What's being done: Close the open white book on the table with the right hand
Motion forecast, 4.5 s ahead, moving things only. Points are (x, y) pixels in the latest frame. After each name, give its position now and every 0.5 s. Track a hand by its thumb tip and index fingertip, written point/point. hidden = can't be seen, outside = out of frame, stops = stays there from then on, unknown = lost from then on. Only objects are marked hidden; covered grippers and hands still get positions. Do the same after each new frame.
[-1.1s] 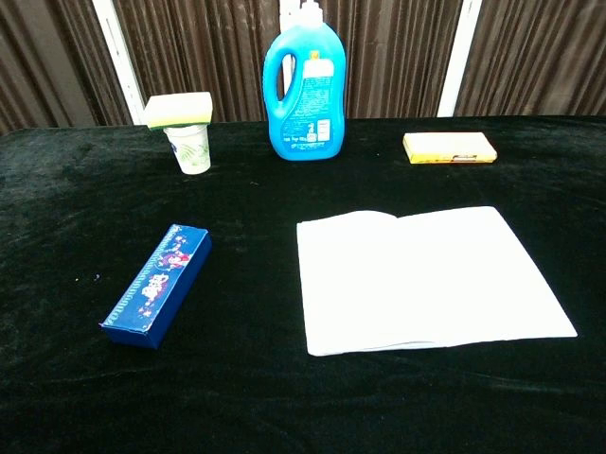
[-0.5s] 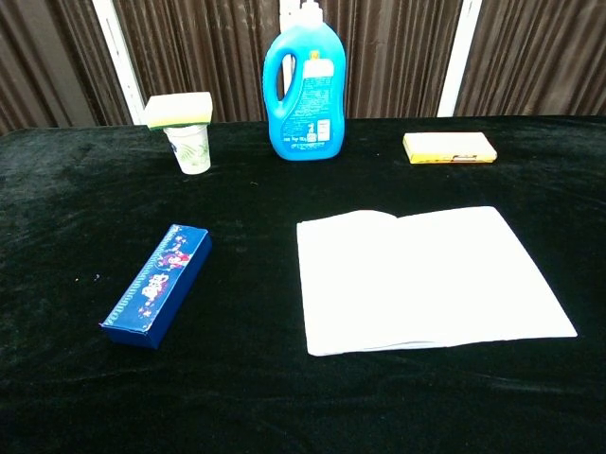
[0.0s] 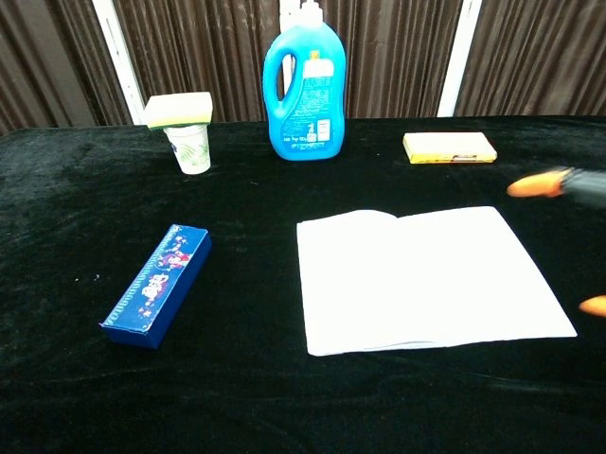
white book: (422, 280) (422, 280) (422, 280) (422, 279) (422, 279) (422, 280) (426, 270) (437, 239) (473, 216) (508, 225)
right robot hand: (580, 305)/(508, 191) (472, 349)/(415, 233) (420, 353)/(375, 242) (392, 353)/(354, 246) (383, 351)/(347, 246) (381, 358)/(345, 255) (376, 337)/(350, 229) (386, 273)/(374, 187) (445, 236)/(458, 149) (580, 192)/(584, 113)

